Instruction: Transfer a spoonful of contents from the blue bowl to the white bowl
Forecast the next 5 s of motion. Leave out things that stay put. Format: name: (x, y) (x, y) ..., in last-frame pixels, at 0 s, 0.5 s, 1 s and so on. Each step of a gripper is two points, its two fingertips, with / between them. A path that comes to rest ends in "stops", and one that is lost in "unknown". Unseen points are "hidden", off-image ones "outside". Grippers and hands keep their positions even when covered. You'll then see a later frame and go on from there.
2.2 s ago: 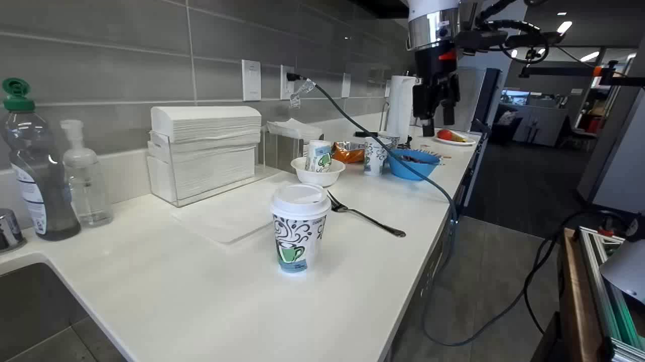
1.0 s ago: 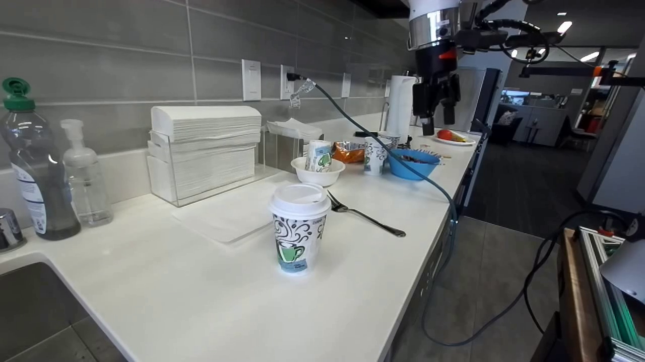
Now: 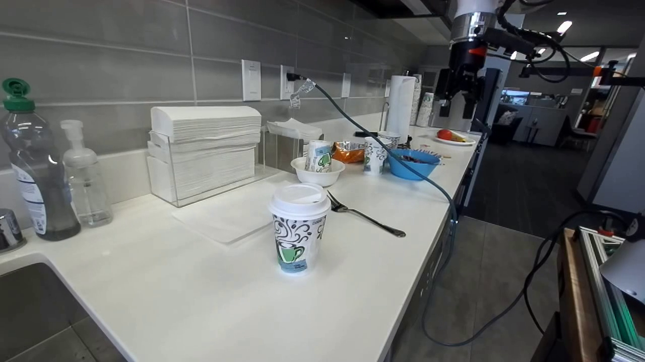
gripper: (466, 120)/(445, 118) (477, 122)/(457, 119) (459, 136)/(438, 134) (455, 138)/(434, 136) (443, 140)/(423, 138) (438, 150)/(417, 149) (430, 157)/(412, 156) (423, 162)/(414, 162) (422, 165)/(414, 165) (417, 165)/(415, 165) (417, 162)/(415, 162)

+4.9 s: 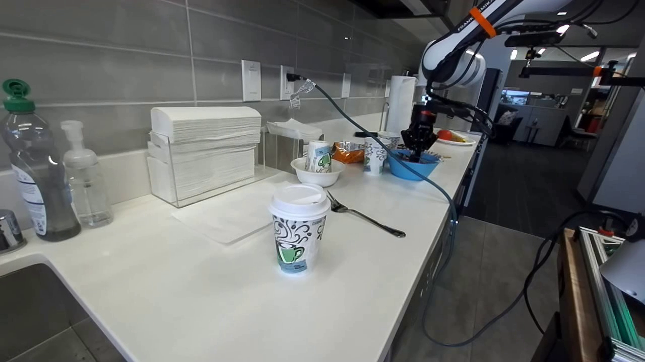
metal spoon: (421, 160) (429, 155) (435, 141) (433, 140) (425, 144) (421, 145) (421, 151) (421, 153) (419, 155) (416, 156) (414, 157)
gripper: (416, 162)/(413, 162) (425, 159)/(423, 159) (433, 149)/(430, 148) (432, 151)/(429, 150) (422, 152)/(419, 150) (419, 150)/(416, 149) (418, 155)/(416, 154) (419, 157)/(416, 156) (415, 160)/(412, 159) (412, 164)/(409, 162) (411, 167)/(408, 166)

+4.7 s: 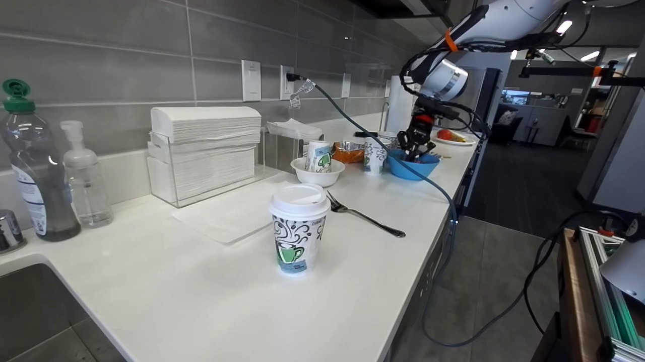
metal spoon: (415, 157) (414, 157) (412, 157) (414, 157) (415, 158) (416, 158) (417, 155) (418, 152) (422, 145) (428, 138) (434, 133)
gripper: (411, 165)/(408, 164) (411, 167)/(408, 166) (411, 168)/(408, 167) (412, 168)/(409, 167) (415, 167)/(412, 166) (417, 164)/(414, 164) (417, 160)/(414, 160) (421, 159)/(418, 158) (424, 151)/(421, 150) (431, 144)/(428, 143) (437, 138)/(434, 137)

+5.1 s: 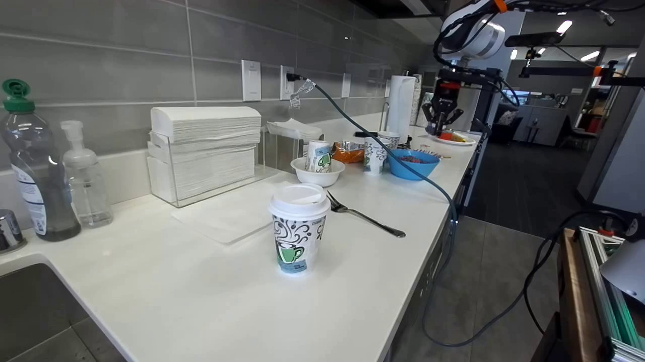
gripper: (438, 137)/(435, 136) (444, 133)/(441, 133) (440, 137)/(437, 137) (433, 145)/(430, 144) (431, 146)/(428, 145) (431, 146)/(428, 146) (429, 146)/(427, 145) (428, 144)/(426, 143) (430, 142)/(428, 141) (433, 140)/(431, 138) (433, 136)/(431, 134)

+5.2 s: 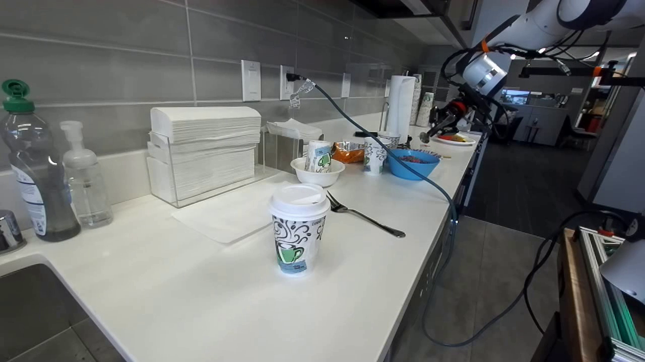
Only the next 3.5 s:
metal spoon: (433, 133) (424, 139) (420, 142) (424, 146) (427, 150) (430, 154) stops
gripper: (433, 137)/(431, 135) (425, 143)/(423, 142) (420, 145)/(418, 144) (431, 148)/(429, 148) (436, 156)/(433, 155) (432, 158)/(429, 158) (424, 162)/(421, 162) (425, 155)/(410, 152)

